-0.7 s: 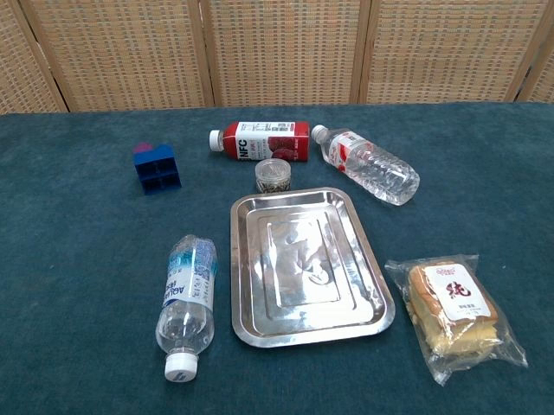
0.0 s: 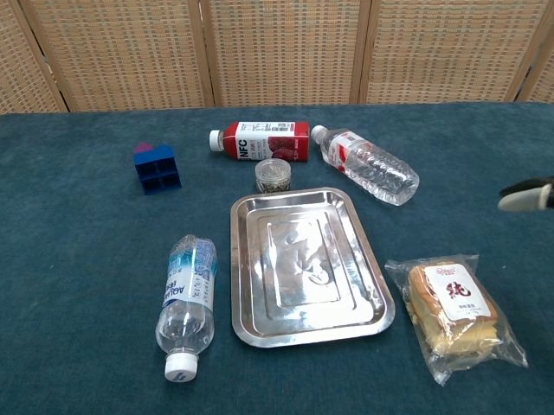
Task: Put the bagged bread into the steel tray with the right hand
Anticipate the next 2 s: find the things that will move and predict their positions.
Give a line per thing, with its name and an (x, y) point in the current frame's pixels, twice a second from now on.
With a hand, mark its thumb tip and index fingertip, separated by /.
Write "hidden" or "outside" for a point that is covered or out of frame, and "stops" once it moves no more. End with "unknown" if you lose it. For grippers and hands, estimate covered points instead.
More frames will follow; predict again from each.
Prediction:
bagged bread: (455, 313) (455, 313) (438, 293) (336, 211) (269, 232)
right robot hand: (552, 290)/(500, 205) (534, 352)/(409, 266) (485, 316)/(396, 267) (373, 229)/(301, 188) (298, 241)/(235, 208)

